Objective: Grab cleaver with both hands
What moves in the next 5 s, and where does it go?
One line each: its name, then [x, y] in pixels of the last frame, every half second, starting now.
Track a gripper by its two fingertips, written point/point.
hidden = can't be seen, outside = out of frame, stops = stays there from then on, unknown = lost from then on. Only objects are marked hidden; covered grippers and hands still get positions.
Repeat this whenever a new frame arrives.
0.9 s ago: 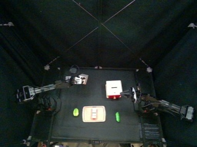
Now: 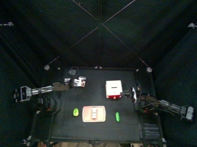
cleaver with black handle: [80, 82] [78, 81] [76, 82] [74, 85] [83, 92] [95, 102] [98, 105] [97, 104] [97, 103] [97, 102] [96, 101]
left gripper: [80, 83]/[80, 81] [78, 82]/[77, 81] [75, 83]/[74, 82] [71, 87]/[70, 85] [79, 94]/[78, 92] [88, 103]/[88, 101] [91, 107]/[91, 105] [90, 106]/[90, 104] [89, 105]/[89, 103] [89, 104]/[88, 102] [88, 103]/[88, 102]
right gripper: [120, 94]/[120, 93] [120, 94]/[120, 93] [120, 94]/[120, 93] [120, 94]/[120, 93] [120, 93]/[120, 92] [119, 93]/[119, 92] [117, 93]/[117, 92] [116, 94]/[116, 93] [115, 95]/[114, 94] [113, 96]/[113, 95] [113, 97]/[112, 96]

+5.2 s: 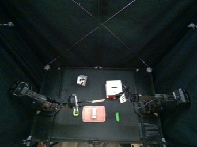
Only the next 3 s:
right gripper: [114, 98]/[113, 96] [111, 105]/[111, 101] [109, 107]/[106, 102] [106, 107]/[104, 102] [104, 107]/[103, 102] [102, 106]/[102, 103] [102, 106]/[102, 105]

